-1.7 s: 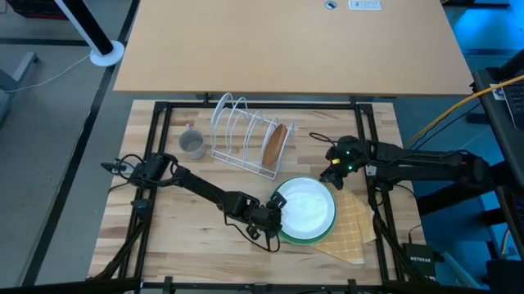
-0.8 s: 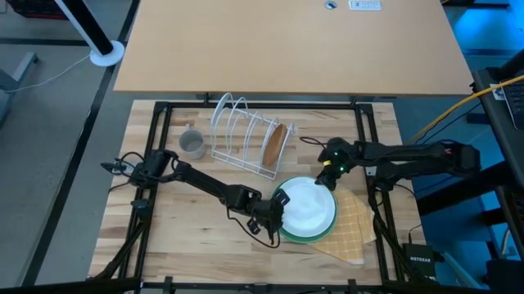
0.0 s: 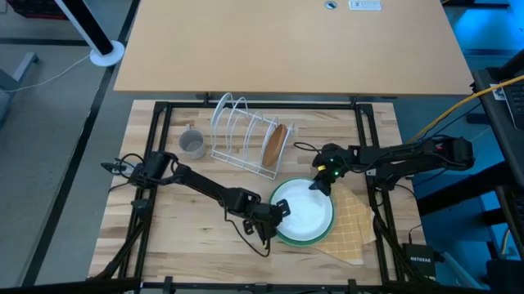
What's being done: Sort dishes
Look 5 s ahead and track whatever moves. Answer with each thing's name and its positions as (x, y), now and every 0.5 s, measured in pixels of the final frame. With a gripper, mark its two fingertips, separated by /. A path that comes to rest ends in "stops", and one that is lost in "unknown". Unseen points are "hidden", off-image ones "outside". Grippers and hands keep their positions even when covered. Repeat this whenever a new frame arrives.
white plate: (302, 210) (304, 209) (308, 208) (310, 202) (309, 194) (308, 187) (308, 185) (308, 186) (308, 187) (306, 188) (301, 190)
light green plate: (301, 212) (302, 212) (306, 210) (307, 207) (306, 205) (306, 202) (305, 202) (305, 202) (305, 202) (303, 201) (299, 199)
robot's left gripper: (280, 223)/(273, 226) (278, 218)/(277, 219) (286, 222)/(286, 222) (291, 220)/(290, 220) (292, 219)/(292, 219) (296, 203)/(295, 204) (297, 201)/(297, 201) (296, 202)/(296, 202) (297, 202)/(297, 202) (298, 200)/(298, 200) (297, 197)/(297, 200)
robot's right gripper: (310, 189)/(311, 185) (310, 189)/(311, 185) (306, 186)/(307, 181) (305, 176)/(306, 170) (308, 181)/(307, 175) (320, 194)/(317, 187) (321, 198)/(318, 190) (322, 201)/(319, 193) (324, 205)/(320, 197) (318, 209)/(314, 201) (313, 204)/(312, 203)

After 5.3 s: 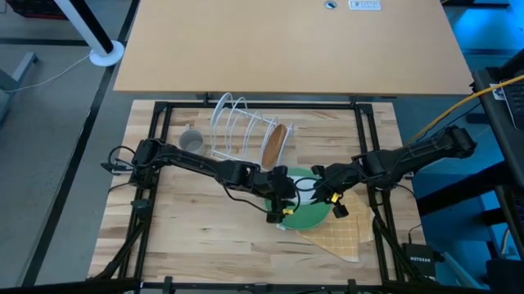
white plate: (300, 190) (300, 190) (300, 190) (301, 190) (302, 190) (300, 181) (291, 157) (272, 128) (260, 120) (251, 133) (251, 137)
robot's left gripper: (295, 197)/(295, 204) (291, 198)/(289, 207) (291, 198)/(290, 201) (291, 198)/(291, 201) (291, 198)/(290, 200) (293, 190)/(293, 193) (284, 162)/(285, 165) (270, 129)/(272, 131) (258, 117)/(261, 118) (254, 132)/(256, 133) (254, 137)/(256, 138)
robot's right gripper: (312, 204)/(311, 203) (310, 203)/(309, 202) (310, 202)/(309, 201) (311, 207)/(309, 202) (313, 201)/(308, 190) (319, 170)/(317, 157) (326, 141)/(328, 127) (330, 131)/(333, 118) (327, 139)/(329, 127) (324, 143)/(326, 131) (324, 145)/(326, 133)

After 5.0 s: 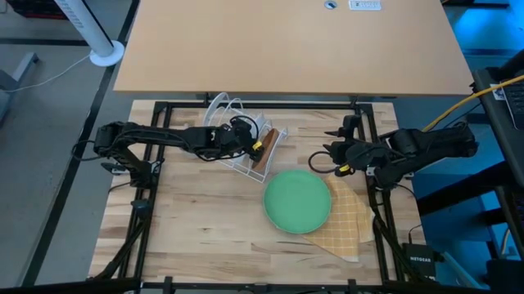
robot's left gripper: (254, 137)/(256, 138) (258, 132)/(263, 137) (263, 125)/(269, 132) (270, 138)/(274, 146) (271, 210)/(268, 220) (273, 215)/(269, 224) (274, 215)/(269, 223) (274, 215)/(269, 223) (273, 214)/(268, 222) (270, 217)/(269, 219) (270, 217)/(270, 217)
robot's right gripper: (324, 145)/(326, 133) (322, 150)/(323, 138) (322, 168)/(320, 156) (324, 182)/(321, 170) (316, 190)/(314, 179) (309, 197)/(307, 186) (301, 199)/(299, 188) (290, 199)/(289, 187) (284, 198)/(282, 186) stops

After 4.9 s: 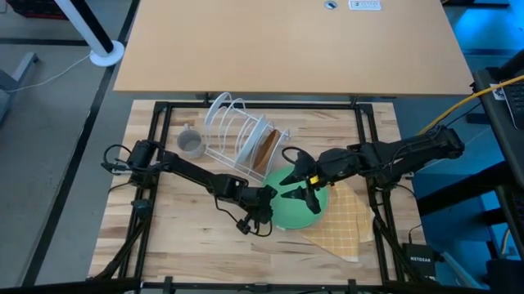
light green plate: (295, 197) (294, 195) (291, 190) (278, 170) (257, 134) (244, 110) (245, 106) (246, 108) (247, 113) (250, 118) (251, 118)
robot's left gripper: (270, 217)/(270, 217) (275, 222)/(275, 222) (274, 216)/(274, 216) (258, 203)/(258, 203) (238, 160)/(238, 160) (237, 133)/(237, 133) (242, 131)/(242, 131) (242, 139)/(242, 139) (243, 139)/(243, 139) (246, 138)/(246, 138) (250, 131)/(250, 131)
robot's right gripper: (281, 195)/(280, 184) (282, 193)/(282, 182) (283, 186)/(283, 174) (298, 160)/(299, 147) (309, 154)/(309, 140) (307, 158)/(307, 145) stops

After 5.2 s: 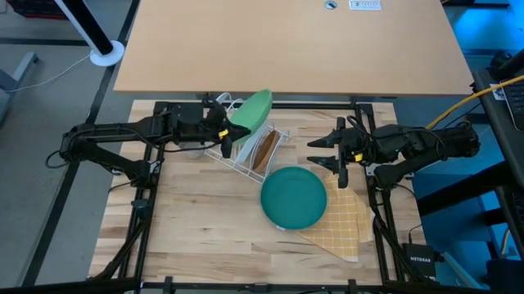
light green plate: (249, 118) (246, 120) (245, 120) (244, 121) (242, 121) (240, 122) (236, 127) stops
robot's left gripper: (250, 131)/(250, 131) (248, 133)/(248, 133) (248, 129)/(249, 129) (249, 128)/(249, 128) (249, 123)/(249, 123) (245, 118)/(245, 118) (232, 126)/(233, 127) (232, 124)/(236, 130) (237, 133)/(239, 141) (250, 213)/(246, 221) (268, 219)/(264, 226)

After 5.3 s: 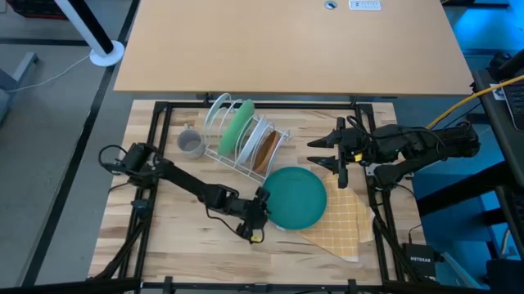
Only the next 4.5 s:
dark teal plate: (294, 198) (293, 198) (289, 196) (279, 185) (238, 127) (227, 115) (223, 115) (220, 115) (222, 118) (224, 122)
robot's left gripper: (271, 214)/(267, 221) (273, 214)/(271, 219) (275, 219)/(275, 219) (263, 212)/(263, 212) (226, 157)/(226, 157) (218, 133)/(218, 133) (217, 134)/(217, 134) (219, 138)/(219, 138) (213, 137)/(215, 140) (209, 142)/(212, 147)

